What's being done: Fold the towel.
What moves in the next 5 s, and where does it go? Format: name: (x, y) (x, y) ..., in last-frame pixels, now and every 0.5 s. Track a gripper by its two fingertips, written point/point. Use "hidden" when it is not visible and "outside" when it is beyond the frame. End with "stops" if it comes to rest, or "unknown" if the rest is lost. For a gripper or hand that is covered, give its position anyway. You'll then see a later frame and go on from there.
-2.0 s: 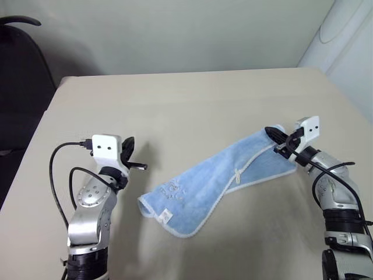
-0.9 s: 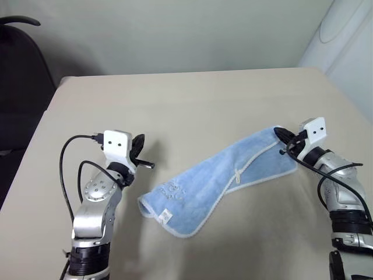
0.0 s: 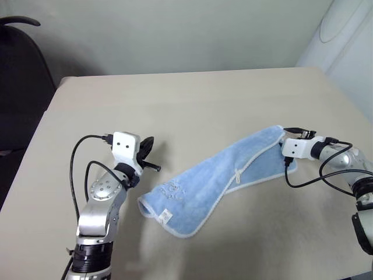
light blue towel: (214, 177) (214, 177) (214, 177) (215, 178) (218, 179) (219, 179) (218, 170) (216, 162) (224, 100) (234, 135) (230, 160)
left gripper: (152, 136)/(154, 138) (153, 138)/(154, 139) (154, 139)/(155, 141) (171, 182)/(176, 212) (179, 212)/(174, 250) (180, 214)/(174, 246) (173, 171)/(170, 189) (166, 128)/(167, 133) (149, 58)/(150, 60) (155, 131)/(156, 134) (156, 177)/(158, 180)
right gripper: (279, 143)/(283, 129) (277, 142)/(279, 128) (276, 141)/(276, 137) (280, 142)/(279, 138) (287, 150)/(286, 146) (291, 155)/(291, 151) (296, 143)/(296, 139) (300, 132)/(302, 128) (318, 87)/(320, 83) (312, 138)/(314, 134) (307, 172)/(309, 168)

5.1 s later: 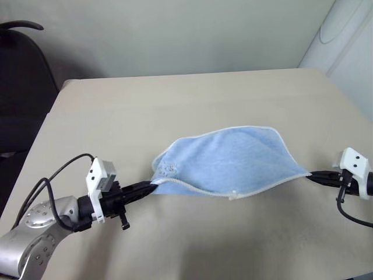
light blue towel: (229, 163) (230, 158) (216, 150) (216, 152) (216, 152) (216, 152) (213, 152) (215, 152) (216, 152) (204, 153) (198, 156)
left gripper: (156, 183)/(158, 185) (155, 180)/(156, 182) (143, 152)/(145, 153) (146, 154)/(152, 157) (123, 142)/(144, 149) (156, 161)/(169, 180) (159, 171)/(167, 194) (160, 166)/(169, 188) (160, 154)/(173, 170) (152, 134)/(169, 136) (149, 142)/(164, 141)
right gripper: (307, 177)/(309, 173) (319, 150)/(320, 146) (287, 121)/(288, 118) (276, 132)/(278, 122) (297, 132)/(294, 123) (292, 150)/(285, 139) (278, 150)/(272, 132) (282, 145)/(279, 135) (279, 140)/(278, 136) (240, 136)/(241, 132) (216, 159)/(218, 150)

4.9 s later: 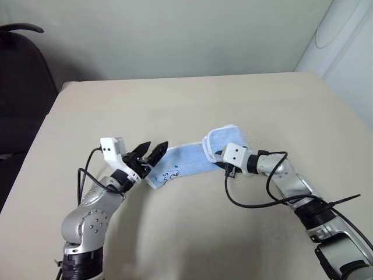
light blue towel: (198, 156) (198, 156) (196, 156) (194, 156) (193, 155) (190, 154) (205, 147) (223, 143) (229, 147) stops
left gripper: (151, 141)/(168, 141) (144, 145)/(149, 142) (143, 161)/(147, 153) (161, 192)/(169, 174) (160, 173)/(163, 161) (142, 167)/(143, 164) (183, 141)/(184, 138) (232, 130)/(237, 130) (242, 131)/(259, 137) (219, 129)/(224, 132) (215, 140)/(217, 142)
right gripper: (213, 163)/(215, 153) (228, 145)/(230, 141) (225, 148)/(226, 146) (219, 148)/(220, 146) (219, 149)/(220, 147) (218, 150)/(220, 148) (243, 139)/(244, 137) (263, 132)/(264, 130) (267, 136)/(267, 134) (251, 131)/(253, 130) (236, 142)/(237, 140)

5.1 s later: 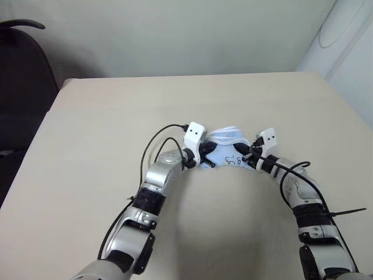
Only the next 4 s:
light blue towel: (227, 149) (226, 149) (225, 149) (246, 140) (281, 127) (326, 126) (327, 142) stops
left gripper: (216, 143)/(217, 145) (163, 127)/(165, 127) (145, 133)/(147, 131) (149, 135)/(151, 134) (152, 136)/(154, 136) (159, 137)/(160, 137) (165, 137)/(167, 137) (163, 137)/(165, 137) (160, 138)/(161, 139)
right gripper: (233, 145)/(234, 143) (245, 140)/(253, 137) (235, 142)/(250, 137) (251, 137)/(264, 133) (288, 124)/(295, 125) (334, 125)/(337, 127) (333, 142)/(336, 144) (332, 141)/(339, 145) (247, 142)/(264, 132)

